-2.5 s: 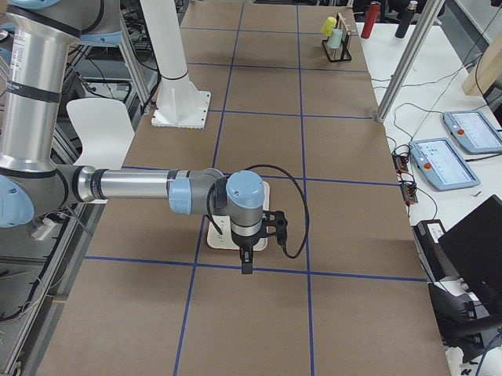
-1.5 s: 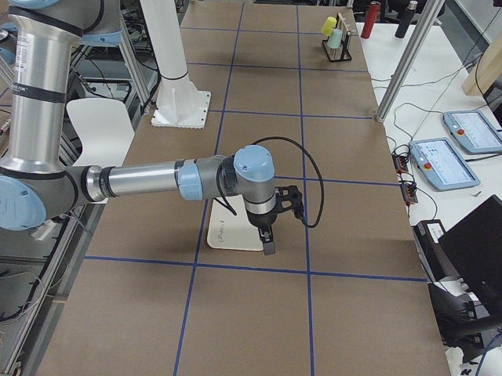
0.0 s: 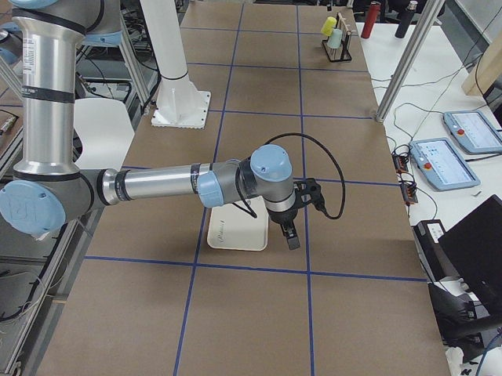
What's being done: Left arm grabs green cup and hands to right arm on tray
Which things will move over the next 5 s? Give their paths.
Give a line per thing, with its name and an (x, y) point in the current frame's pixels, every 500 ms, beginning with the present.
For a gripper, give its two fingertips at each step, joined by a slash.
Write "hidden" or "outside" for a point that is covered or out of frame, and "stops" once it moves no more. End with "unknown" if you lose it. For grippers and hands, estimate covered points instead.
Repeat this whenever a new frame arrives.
robot's left gripper: (334, 7)/(329, 13) (337, 20)/(333, 28) (338, 27)/(334, 36) (337, 30)/(333, 38) stops

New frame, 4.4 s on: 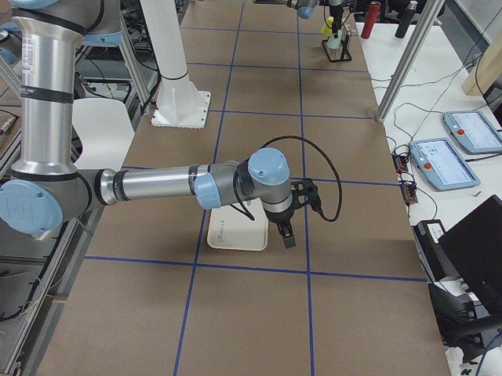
pale green cup: (335, 38) (335, 38) (335, 38) (336, 35) (337, 31) (338, 27) (338, 26) (339, 24) (335, 24) (323, 27) (311, 29)
robot's left gripper: (338, 31)/(335, 39) (338, 32)/(334, 40) (337, 33)/(334, 41) (337, 33)/(335, 40) (340, 28)/(338, 34) (339, 21)/(337, 26) (340, 12)/(338, 15) (340, 15)/(338, 17) (338, 23)/(338, 23) (330, 25)/(332, 23) (312, 27)/(315, 22)
robot's right gripper: (280, 217)/(289, 243) (280, 217)/(289, 243) (280, 217)/(289, 243) (280, 217)/(289, 242) (280, 217)/(289, 242) (280, 216)/(289, 242) (280, 216)/(289, 241) (284, 206)/(291, 233) (293, 181)/(297, 208) (301, 150)/(302, 177) (315, 113)/(314, 141)

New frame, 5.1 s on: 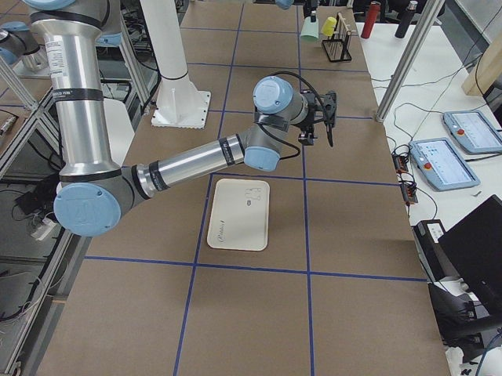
pale green cup: (310, 30) (292, 32) (278, 32) (274, 28) (270, 24) (268, 22) (267, 22) (264, 22) stops
robot's left gripper: (309, 28)/(313, 23) (289, 33)/(293, 26) (276, 30)/(281, 21) (268, 25)/(274, 14) (266, 22)/(272, 10) (266, 22)/(272, 10) (265, 23)/(271, 10) (261, 22)/(267, 10) stops
robot's right gripper: (316, 108)/(315, 136) (317, 72)/(315, 100) (303, 52)/(303, 79) (287, 32)/(289, 58) (269, 22)/(271, 46) (264, 11)/(265, 34) (263, 8)/(264, 32) (264, 8)/(265, 30) (265, 9)/(265, 27) stops

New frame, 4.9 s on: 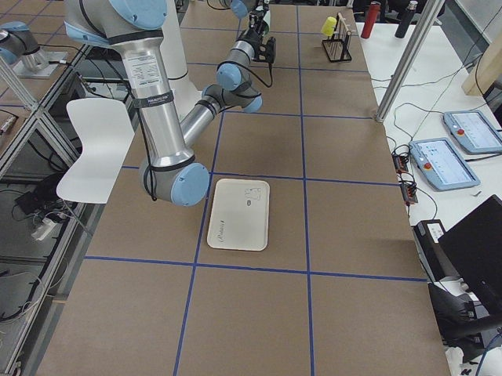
robot's left gripper: (259, 22)/(265, 9) (260, 22)/(266, 10) (260, 23)/(266, 10) (261, 24)/(267, 12) (261, 25)/(267, 13) (262, 26)/(268, 13) (262, 25)/(268, 7) (264, 27)/(269, 8) (268, 31)/(272, 15) (281, 35)/(282, 25) (290, 40)/(288, 39)
robot's right gripper: (264, 12)/(265, 23) (265, 13)/(265, 24) (266, 14)/(266, 25) (266, 14)/(266, 25) (266, 14)/(266, 26) (266, 18)/(266, 24) (266, 21)/(266, 22) (269, 24)/(269, 25) (288, 39)/(288, 40) (300, 60)/(300, 61) (307, 88)/(307, 89)

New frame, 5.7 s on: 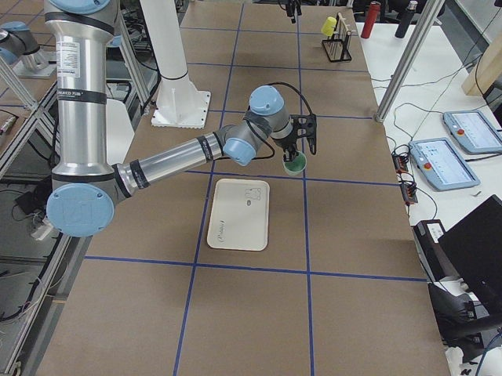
pale green cup: (295, 163) (287, 170) (280, 176) (272, 182) (261, 185) (250, 190) (243, 200) stops
robot's left gripper: (299, 17)/(294, 24) outside/(289, 7) outside outside stops
robot's right gripper: (295, 155)/(295, 156) (287, 175)/(287, 175) (279, 169)/(279, 170) (273, 173)/(273, 174) (263, 179)/(263, 179) (253, 181)/(253, 182) (247, 192)/(247, 192) (246, 192)/(245, 192) (248, 186)/(246, 191) (254, 173)/(249, 188) (260, 184)/(258, 203)

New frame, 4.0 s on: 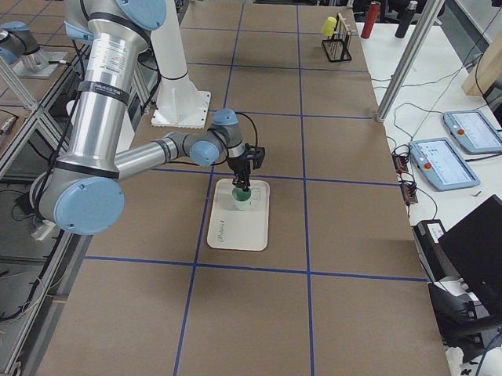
robot's right gripper: (248, 187)/(246, 191) (253, 173)/(249, 188) (259, 183)/(257, 201) (262, 217)/(265, 239) (247, 244)/(251, 271) (243, 243)/(245, 272) (245, 242)/(245, 270) (248, 240)/(248, 267) (249, 243)/(250, 270) (249, 249)/(249, 276) (247, 248)/(247, 276)

